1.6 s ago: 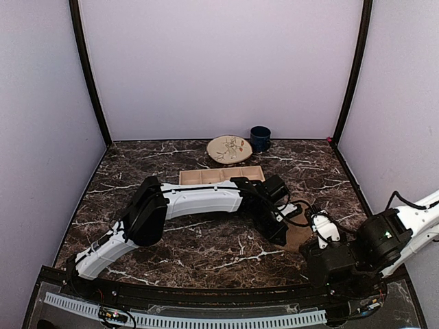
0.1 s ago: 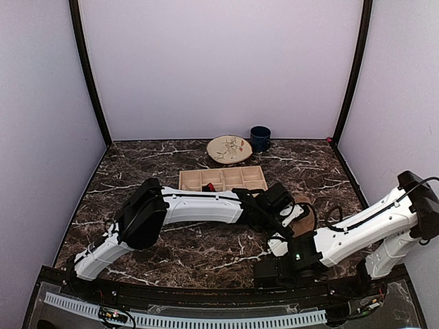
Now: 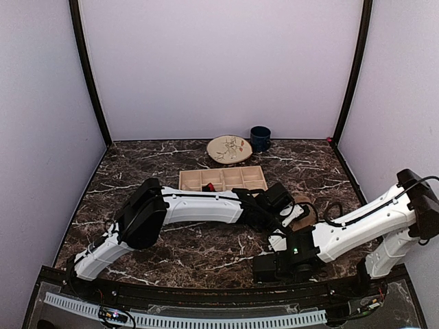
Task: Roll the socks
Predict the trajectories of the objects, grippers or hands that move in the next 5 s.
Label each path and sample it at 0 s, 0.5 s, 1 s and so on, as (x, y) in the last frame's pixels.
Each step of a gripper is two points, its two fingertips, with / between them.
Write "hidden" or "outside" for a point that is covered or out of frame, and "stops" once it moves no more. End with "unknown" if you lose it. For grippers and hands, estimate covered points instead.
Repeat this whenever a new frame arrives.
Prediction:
robot's left gripper: (287, 243)/(287, 243) (285, 238)/(286, 239) (282, 235)/(283, 236) (282, 232)/(283, 233) (283, 231)/(284, 232) (282, 233)/(282, 234) (281, 235)/(282, 236) stops
robot's right gripper: (286, 261)/(301, 249) (291, 254)/(304, 241) (284, 255)/(296, 241) (280, 252)/(291, 237) (281, 256)/(297, 245) (289, 250)/(307, 248) (297, 241)/(313, 244) (297, 237)/(310, 242) (296, 235)/(306, 243) (293, 232)/(301, 241) (291, 231)/(297, 239)

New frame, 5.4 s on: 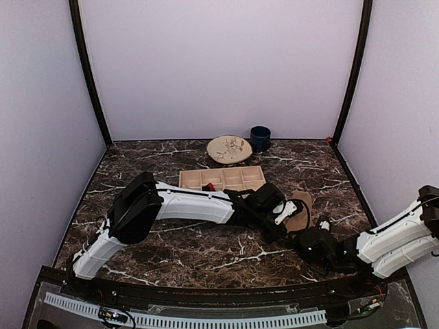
tan ribbed sock: (298, 215) (298, 218) (297, 221) (292, 220) (288, 230) (282, 233) (280, 234) (278, 234) (276, 234) (272, 234) (270, 235)
robot's left gripper: (282, 238)/(282, 239) (276, 234)/(281, 240) (252, 220)/(260, 226) (235, 229)/(244, 233) (249, 226)/(257, 229) (249, 244)/(260, 247) (251, 252)/(263, 255) (254, 249)/(270, 250) (247, 255)/(264, 256) (241, 245)/(256, 253) (250, 232)/(258, 249)
robot's right gripper: (289, 234)/(292, 239) (292, 239)/(293, 240) (293, 241)/(294, 242) (289, 228)/(289, 229) (283, 248)/(283, 250) (278, 256)/(278, 257) (276, 251)/(276, 253) (273, 254)/(273, 255) (270, 253)/(270, 254) (268, 253)/(268, 254) (266, 252)/(266, 254)

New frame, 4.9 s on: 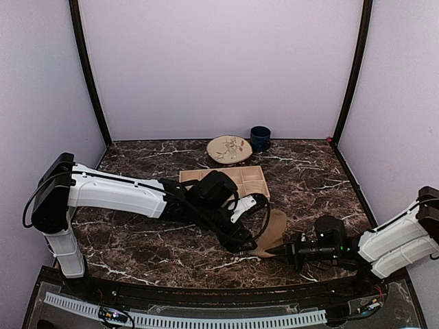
tan ribbed sock: (270, 235) (268, 235) (268, 235) (268, 235) (267, 235) (265, 237) (265, 238) (265, 239) (264, 240) (263, 243) (262, 249)
robot's left gripper: (245, 232)/(256, 248) (251, 242)/(254, 260) (255, 245)/(257, 262) (256, 247)/(258, 261) (257, 252)/(257, 261) (257, 257)/(257, 264) (256, 262)/(256, 269) (257, 260)/(258, 270) (257, 262)/(257, 264) (258, 268)/(258, 270) (258, 276)/(258, 278)
robot's right gripper: (266, 252)/(267, 254) (266, 253)/(266, 254) (265, 252)/(265, 254) (264, 252)/(264, 254) (263, 253)/(264, 255) (265, 254)/(265, 257) (269, 258)/(270, 262) (266, 258)/(266, 262) (264, 257)/(265, 261) (267, 256)/(269, 263) (277, 254)/(282, 261)

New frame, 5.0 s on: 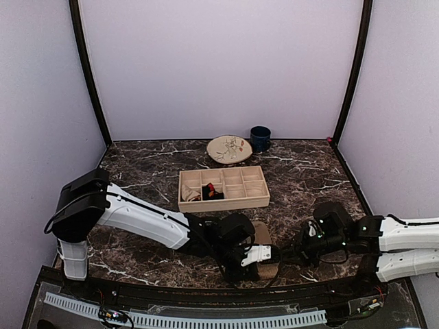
robot's left gripper: (257, 276)/(257, 278) (255, 277)/(255, 279) (251, 279)/(252, 281) (248, 283)/(248, 284) (246, 279)/(246, 280) (246, 279)/(246, 280) (245, 279)/(246, 280) (245, 278)/(245, 278) (244, 277)/(244, 277) (242, 274)/(243, 276) (242, 269)/(246, 272)
robot's right gripper: (278, 252)/(284, 258) (287, 245)/(294, 247) (280, 255)/(287, 254) (272, 272)/(278, 268) (263, 281)/(270, 275) (257, 285)/(267, 276) (256, 279)/(266, 269) (254, 282)/(264, 272) (253, 279)/(257, 274) (251, 276)/(252, 275) (251, 275)/(252, 274)

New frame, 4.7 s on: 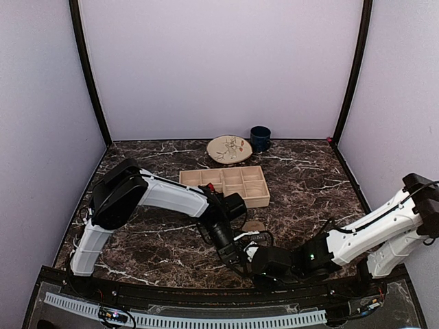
robot's left gripper: (242, 272)/(245, 275) (242, 267)/(246, 271) (240, 262)/(245, 268) (238, 260)/(243, 267) (237, 261)/(243, 268) (237, 261)/(244, 267) (237, 260)/(244, 264) (235, 259)/(243, 259) (232, 255)/(240, 254) (228, 251)/(235, 250) (222, 246)/(229, 246)
robot's right gripper: (250, 276)/(251, 275) (252, 275)/(253, 274) (251, 270)/(252, 269) (250, 267)/(251, 266) (251, 262)/(253, 261) (252, 257)/(253, 257) (257, 258)/(258, 257) (258, 258)/(259, 257) (257, 262)/(258, 261) (252, 259)/(253, 259) (248, 263)/(250, 262)

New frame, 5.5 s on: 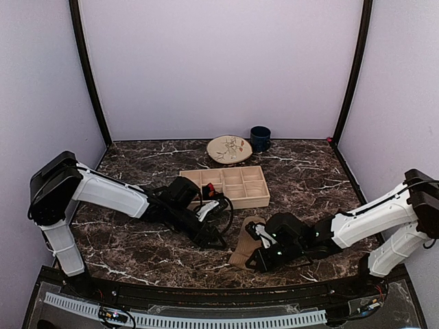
tan ribbed sock: (248, 243) (243, 247) (241, 249) (239, 252) (239, 254) (240, 255) (240, 257) (241, 257) (240, 255) (239, 251) (237, 248)
robot's left gripper: (217, 240)/(225, 246) (223, 236)/(229, 246) (227, 239)/(231, 250) (228, 254)/(231, 269) (230, 261)/(232, 278) (229, 269)/(231, 284) (232, 270)/(233, 284) (234, 271)/(234, 286) (235, 271)/(235, 282) (236, 269)/(236, 272) (236, 268)/(236, 271)
robot's right gripper: (247, 265)/(248, 264) (242, 268)/(244, 268) (241, 267)/(242, 267) (244, 274)/(245, 274) (243, 275)/(244, 275) (244, 277)/(245, 277) (244, 279)/(246, 279) (243, 279)/(245, 279) (241, 277)/(243, 277) (239, 272)/(243, 273) (241, 257)/(247, 257)

